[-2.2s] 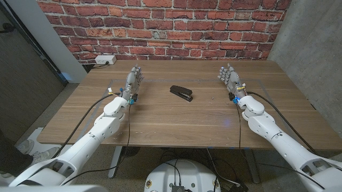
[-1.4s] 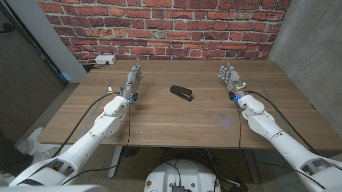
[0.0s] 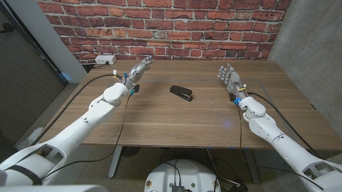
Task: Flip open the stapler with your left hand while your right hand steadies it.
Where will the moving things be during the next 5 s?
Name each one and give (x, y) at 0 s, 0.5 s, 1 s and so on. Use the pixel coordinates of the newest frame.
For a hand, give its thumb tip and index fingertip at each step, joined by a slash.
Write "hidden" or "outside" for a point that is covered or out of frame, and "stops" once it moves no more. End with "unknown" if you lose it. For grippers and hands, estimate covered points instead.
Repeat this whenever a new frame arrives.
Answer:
left hand: (150, 56)/(152, 58) (156, 56)/(158, 57) (164, 63)/(163, 57) (169, 66)/(171, 57) (175, 69)/(177, 58) (177, 71)/(182, 60) (176, 74)/(184, 64) (175, 77)/(186, 68) (176, 80)/(187, 72) (177, 83)/(189, 76) (178, 87)/(190, 80)

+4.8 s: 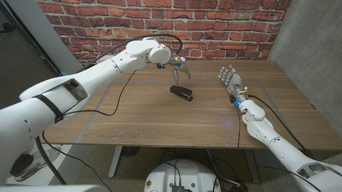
black stapler: (181, 93) (181, 93) (181, 93) (181, 93) (181, 93) (182, 93) (182, 94) (182, 92) (184, 88) (183, 80) (181, 75)
left hand: (177, 85)/(190, 78) (178, 90)/(191, 83) (178, 94)/(190, 87) (179, 95)/(191, 89) (180, 95)/(190, 90) (180, 94)/(189, 91) (179, 94)/(188, 91) (178, 92)/(188, 89) (178, 89)/(188, 85) (178, 84)/(186, 76) (178, 79)/(182, 68)

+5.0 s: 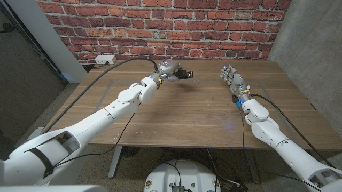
black stapler: (181, 75) (180, 75) (183, 75) (187, 73) (191, 70) (195, 69) (199, 70) (202, 71) (204, 71) stops
left hand: (178, 79)/(182, 68) (179, 79)/(179, 67) (182, 78)/(181, 67) (186, 76)/(186, 64) (190, 73)/(192, 61) (193, 72)/(195, 60) (198, 73)/(200, 61) (201, 74)/(204, 61) (204, 74)/(206, 61) stops
right hand: (230, 65)/(224, 67) (227, 65)/(223, 67) (223, 66)/(221, 67) (220, 66)/(219, 66) (217, 66)/(218, 63) (214, 66)/(216, 61) (213, 65)/(216, 59) (212, 65)/(215, 59) (212, 65)/(214, 61) stops

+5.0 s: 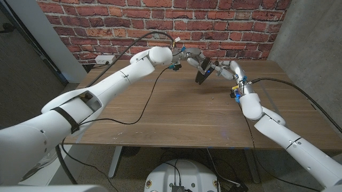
black stapler: (205, 71) (206, 69) (206, 62) (208, 59) (211, 53) (213, 50) (211, 51) (205, 55) (203, 60) (204, 64) (206, 67)
left hand: (204, 74)/(206, 61) (205, 73)/(205, 59) (204, 65)/(203, 50) (204, 61)/(203, 48) (207, 58)/(206, 46) (209, 56)/(208, 45) (207, 57)/(206, 45) (201, 61)/(199, 49) (201, 65)/(199, 53) (202, 68)/(200, 56) (204, 71)/(203, 59)
right hand: (212, 66)/(216, 63) (214, 65)/(217, 61) (219, 61)/(223, 59) (222, 60)/(226, 60) (222, 64)/(221, 65) (223, 64)/(220, 67) (223, 63)/(220, 63) (221, 61)/(218, 61) stops

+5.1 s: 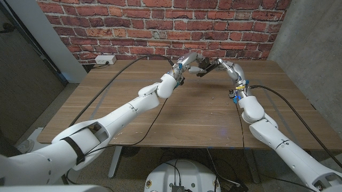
black stapler: (206, 67) (209, 68) (208, 68) (206, 64) (205, 61) (204, 60) (204, 58) (203, 56) (203, 55) (201, 54) (198, 51)
left hand: (205, 71)/(204, 59) (207, 72)/(207, 60) (207, 72)/(207, 60) (206, 67)/(206, 55) (206, 62)/(205, 51) (206, 57)/(205, 47) (207, 53)/(205, 43) (208, 48)/(207, 39) (208, 44)/(206, 36) stops
right hand: (219, 60)/(217, 62) (219, 61)/(219, 63) (220, 61)/(220, 65) (220, 63)/(219, 65) (220, 64)/(218, 66) (220, 65)/(218, 67) (220, 66)/(218, 69) (220, 68)/(218, 71) (217, 71)/(215, 75) (215, 72)/(209, 75) (222, 69)/(206, 71)

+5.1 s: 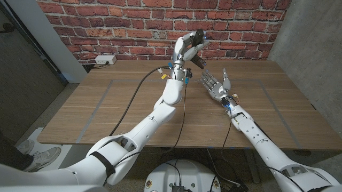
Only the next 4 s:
black stapler: (198, 50) (195, 51) (192, 53) (188, 54) (183, 56) (182, 57) (183, 60) (186, 64) (186, 66)
left hand: (208, 42)/(205, 34) (205, 44)/(203, 36) (203, 46)/(201, 38) (198, 51)/(196, 41) (193, 56)/(191, 44) (195, 59)/(192, 47) (195, 62)/(193, 51) (195, 67)/(194, 56) (195, 70)/(195, 58)
right hand: (224, 69)/(205, 70) (226, 65)/(208, 67) (229, 61)/(212, 64) (228, 57)/(213, 62) (227, 53)/(214, 60) (226, 52)/(214, 58) (224, 51)/(215, 56) (223, 49)/(215, 54) (223, 49)/(216, 53)

